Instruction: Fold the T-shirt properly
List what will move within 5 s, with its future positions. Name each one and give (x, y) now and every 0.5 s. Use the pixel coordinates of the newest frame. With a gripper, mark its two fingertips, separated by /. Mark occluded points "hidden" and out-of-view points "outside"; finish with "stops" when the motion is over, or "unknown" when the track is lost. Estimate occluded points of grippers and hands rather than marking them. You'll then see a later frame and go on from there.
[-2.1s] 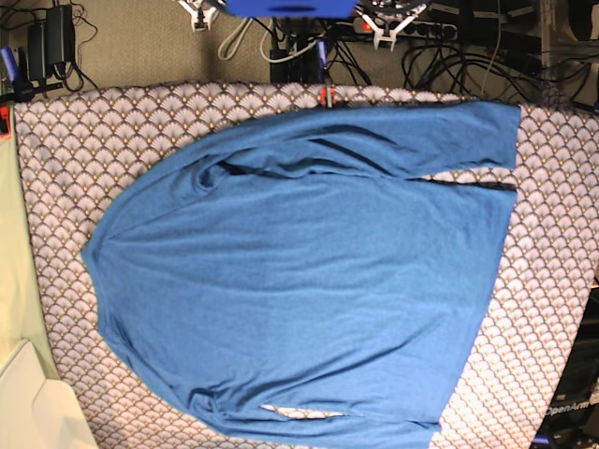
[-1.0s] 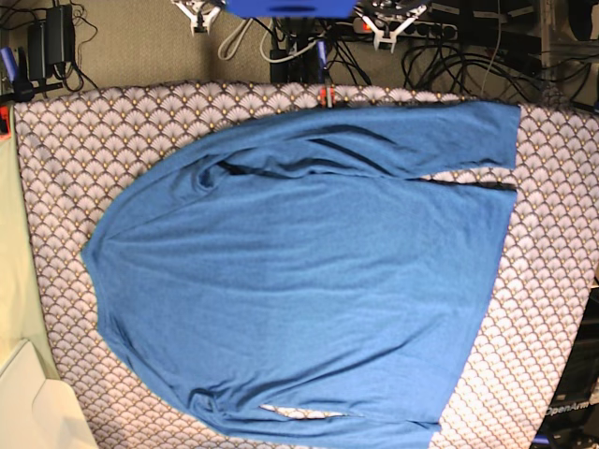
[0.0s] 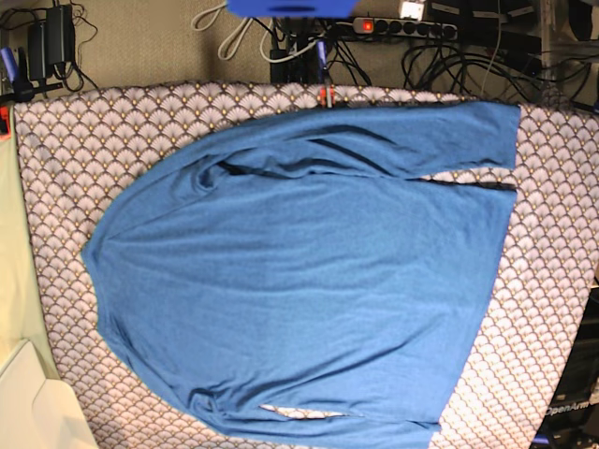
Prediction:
robot's left gripper: outside (404, 5)/(403, 5) (430, 25)/(413, 22) (493, 63)/(475, 63) (519, 103)/(501, 105) (536, 116)/(521, 121) (534, 118)/(520, 124) (522, 120)/(507, 125) (518, 119)/(503, 125) (530, 116)/(515, 123) (535, 123)/(521, 130)
robot's right gripper: outside outside outside/(152, 1) (169, 15)/(143, 20) (170, 42)/(143, 46) (170, 52)/(144, 56) (170, 57)/(144, 61) stops

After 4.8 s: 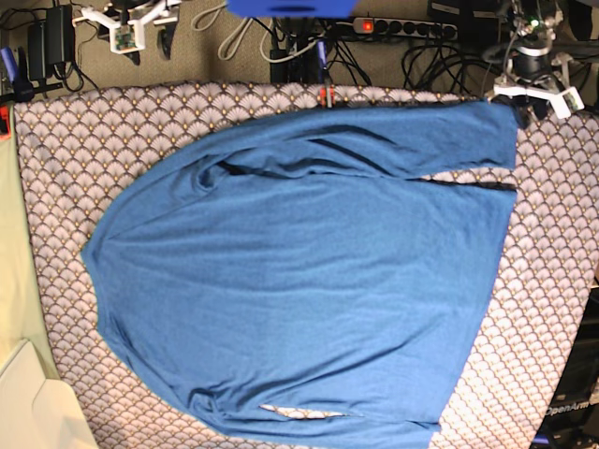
robot's left gripper: (535, 121)/(521, 128) (532, 114)/(518, 121) (522, 118)/(508, 125) (521, 118)/(507, 125) (508, 124)/(507, 124) (506, 128)/(505, 128) (512, 131)/(511, 131) (513, 131)/(510, 132) (518, 129)/(504, 134) (535, 136)/(522, 141) (538, 122)/(510, 135)
robot's right gripper: (169, 57)/(144, 61) (169, 56)/(144, 61) (169, 57)/(144, 61) (169, 57)/(144, 61) (169, 57)/(144, 61) (169, 61)/(144, 65) (170, 99)/(145, 105) (191, 154)/(165, 161) (190, 150)/(167, 153) stops

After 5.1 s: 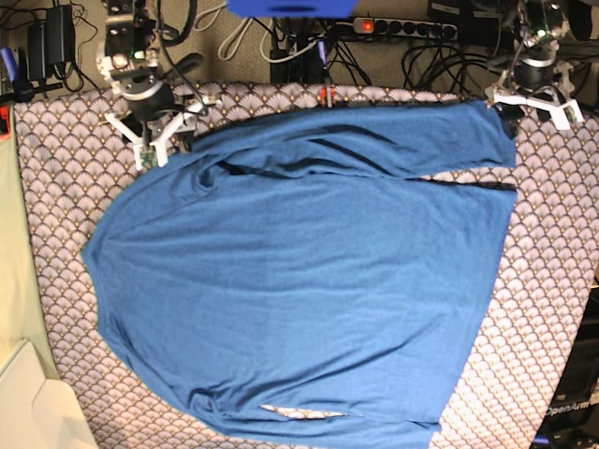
blue long-sleeved T-shirt: (304, 271) (304, 271) (304, 271) (304, 271) (304, 271) (304, 271) (304, 272) (303, 278) (300, 288) (298, 294) (298, 298)
robot's left gripper: (538, 123)/(509, 136) (516, 119)/(487, 131) (515, 118)/(486, 130) (503, 122)/(502, 123) (503, 123)/(502, 123) (503, 122)/(502, 123) (503, 123)/(502, 123) (506, 148)/(505, 148) (524, 190)/(523, 190) (527, 214)/(526, 215) (527, 223)/(526, 224)
robot's right gripper: (190, 149)/(167, 152) (190, 149)/(167, 152) (190, 149)/(167, 152) (190, 150)/(167, 153) (191, 152)/(167, 156) (193, 152)/(171, 155) (184, 153)/(183, 154) (178, 170)/(176, 170) (176, 184)/(175, 185) (172, 220)/(171, 220) (182, 238)/(181, 239)

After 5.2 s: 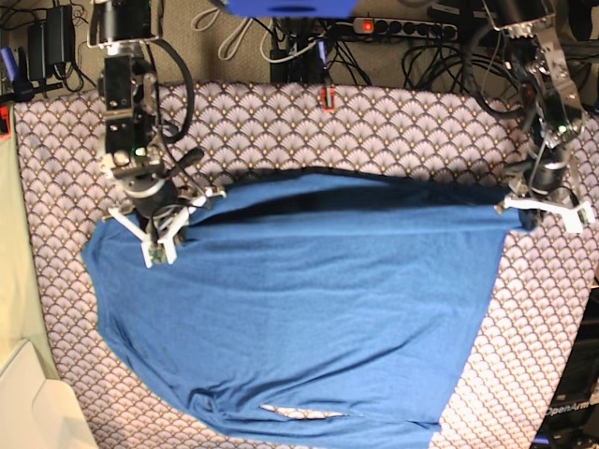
robot's left gripper: (527, 228)/(526, 228) (525, 232)/(524, 232) (523, 233)/(522, 233) (503, 243)/(501, 245) (516, 239)/(490, 253) (516, 201)/(492, 216) (515, 200)/(491, 216) (504, 207)/(484, 220) (494, 211)/(493, 212) (501, 213)/(500, 213) (501, 212)/(499, 213)
robot's right gripper: (184, 239)/(182, 239) (184, 257)/(183, 257) (199, 254)/(198, 254) (199, 257)/(197, 257) (204, 254)/(187, 258) (202, 245)/(182, 249) (202, 241)/(182, 245) (203, 232)/(182, 237) (214, 209)/(193, 214) (217, 210)/(196, 215) (226, 209)/(206, 215)

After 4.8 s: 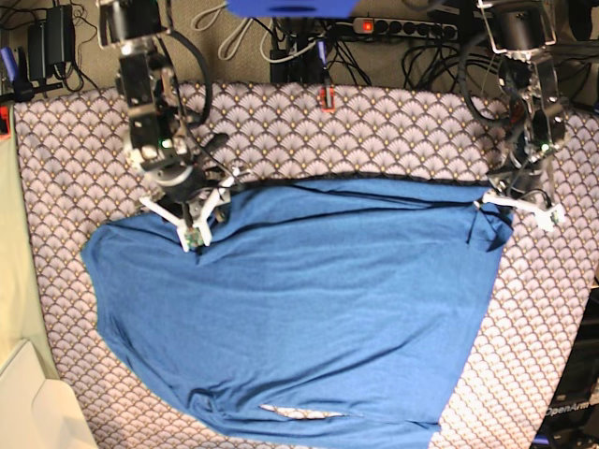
blue long-sleeved T-shirt: (297, 301) (297, 301) (297, 299) (298, 295) (302, 280) (305, 270) (305, 268) (305, 268) (305, 268) (305, 268) (306, 262)
robot's left gripper: (501, 212)/(500, 213) (501, 212)/(499, 213) (499, 210)/(498, 211) (507, 208)/(506, 209) (517, 176)/(516, 176) (517, 155)/(516, 156) (516, 156)/(515, 157) (516, 162)/(515, 163) (516, 166)/(515, 166) (516, 164)/(515, 164) (512, 154)/(511, 154)
robot's right gripper: (224, 215)/(204, 221) (227, 208)/(216, 212) (214, 198)/(212, 199) (200, 184)/(198, 185) (201, 158)/(199, 158) (206, 123)/(204, 124) (216, 142)/(190, 153) (220, 148)/(190, 161) (224, 145)/(198, 156) (219, 137)/(217, 138) (214, 123)/(212, 124)

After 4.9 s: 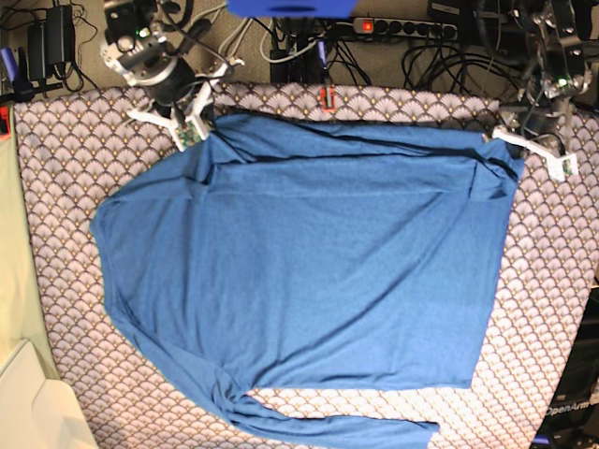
blue long-sleeved T-shirt: (306, 264) (308, 256) (309, 251) stops
robot's left gripper: (512, 155)/(511, 156) (513, 143)/(512, 143) (515, 132)/(513, 132) (514, 119)/(511, 120) (519, 119)/(491, 123) (534, 128)/(507, 134) (532, 126)/(504, 133) (525, 119)/(498, 126) (524, 118)/(497, 125) (524, 120)/(497, 127) (520, 122)/(493, 130)
robot's right gripper: (214, 126)/(212, 127) (208, 116)/(206, 117) (209, 105)/(207, 106) (209, 100)/(205, 103) (203, 97)/(182, 108) (170, 130)/(149, 139) (200, 102)/(179, 112) (222, 88)/(201, 98) (220, 103)/(199, 113) (218, 103)/(200, 112) (211, 106)/(209, 107)

